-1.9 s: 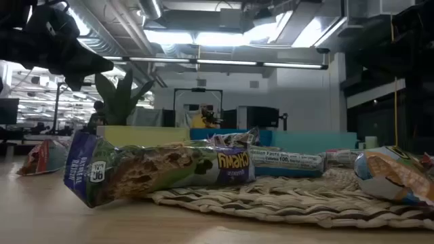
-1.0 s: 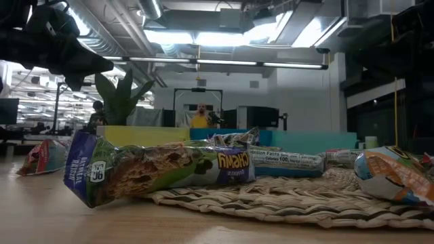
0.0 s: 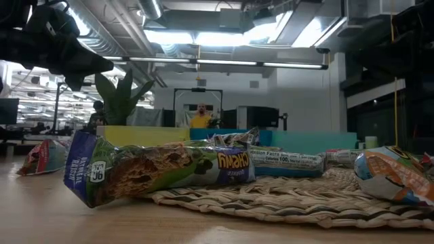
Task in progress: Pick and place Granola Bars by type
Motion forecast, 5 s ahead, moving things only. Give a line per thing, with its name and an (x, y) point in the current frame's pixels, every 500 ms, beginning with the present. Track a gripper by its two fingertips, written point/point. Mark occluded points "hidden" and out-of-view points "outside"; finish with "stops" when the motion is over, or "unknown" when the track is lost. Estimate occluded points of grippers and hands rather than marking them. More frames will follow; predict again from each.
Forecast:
robot's right gripper: (355, 56)/(353, 57) (349, 58)/(347, 59) (349, 50)/(347, 51) (355, 28)/(353, 30) (354, 18)/(352, 20) (359, 5)/(354, 14) outside/(340, 6) (344, 9)/(347, 34) (350, 58)/(361, 75) (343, 93)/(358, 107) (343, 134)/(358, 139)

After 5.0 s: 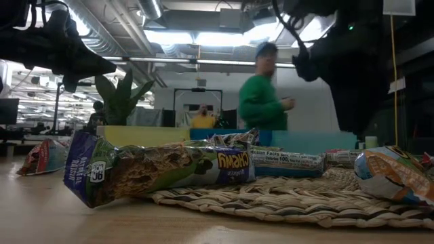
red and white granola bar: (377, 161) (375, 151) (374, 141) (363, 114) (334, 36) (322, 4) (320, 8) (318, 34) (307, 71) (299, 109) hidden
robot's right gripper: (343, 134)/(358, 139) (346, 168)/(359, 165) (350, 169)/(354, 167) (337, 122)/(339, 122) (308, 35)/(310, 38) (302, 4)/(304, 8) (303, 14)/(305, 16) (307, 38)/(308, 40) (300, 75)/(301, 76) (289, 115)/(290, 116) (298, 138)/(299, 138)

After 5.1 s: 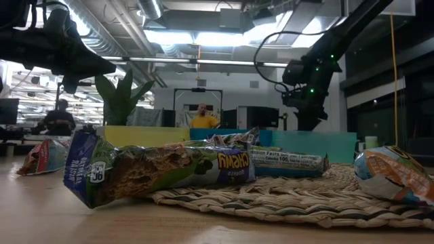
robot's right gripper: (300, 140)/(301, 141) (303, 150)/(304, 150) (301, 150)/(304, 150) (296, 140)/(300, 141) (291, 103)/(294, 106) (292, 63)/(294, 70) (286, 36)/(288, 47) (276, 58)/(280, 70) (268, 99)/(275, 109) (262, 129)/(277, 140) (263, 154)/(279, 161)

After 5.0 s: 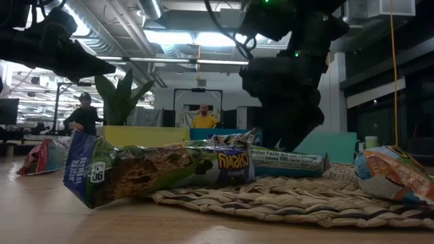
red granola bar: (256, 152) (256, 152) (256, 148) (243, 106) (222, 56) hidden hidden hidden (294, 37) (294, 77) (290, 109)
purple and green Chewy granola bar: (157, 169) (130, 171) (120, 172) stops
blue granola bar with white nutrition label: (283, 163) (273, 163) stops
woven placemat: (298, 195) (287, 199) (283, 203) stops
robot's right gripper: (263, 154)/(279, 161) (266, 163)/(273, 167) (273, 158)/(274, 159) (256, 107)/(257, 107) (242, 53)/(242, 54) (244, 3)/(245, 3) outside outside/(302, 0) (301, 44)/(301, 45) (300, 80)/(301, 80) (295, 114)/(295, 114)

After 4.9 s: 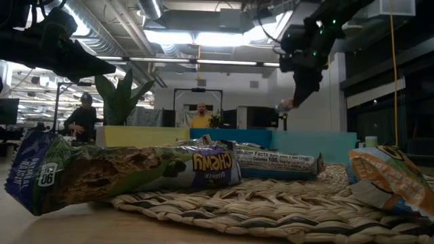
red granola bar: (288, 105) (295, 125) hidden hidden hidden hidden hidden hidden hidden hidden hidden
robot's right gripper: (294, 108)/(294, 108) (301, 131)/(301, 131) (304, 150)/(304, 150) (306, 159)/(306, 159) (295, 143)/(296, 145) (275, 110)/(277, 114) (250, 87)/(251, 92) (234, 68)/(235, 76) (229, 53)/(229, 64) (230, 55)/(232, 67) (227, 88)/(233, 102)

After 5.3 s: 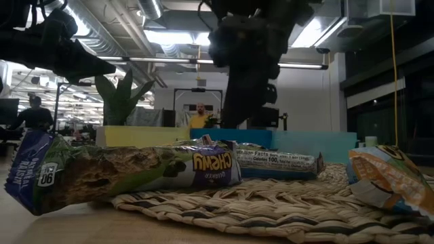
blue granola bar: (243, 151) (243, 151) (243, 151) (245, 149) (252, 144) (264, 97) (273, 41) (272, 18) (260, 23) (244, 46) (239, 75)
robot's right gripper: (223, 114)/(232, 126) (217, 127)/(233, 134) (226, 146)/(241, 150) (228, 159)/(242, 162) (236, 156)/(239, 157) (254, 109)/(256, 111) (261, 45)/(263, 48) (263, 24)/(264, 27) (254, 32)/(255, 35) (236, 56)/(237, 58) (230, 95)/(231, 96)

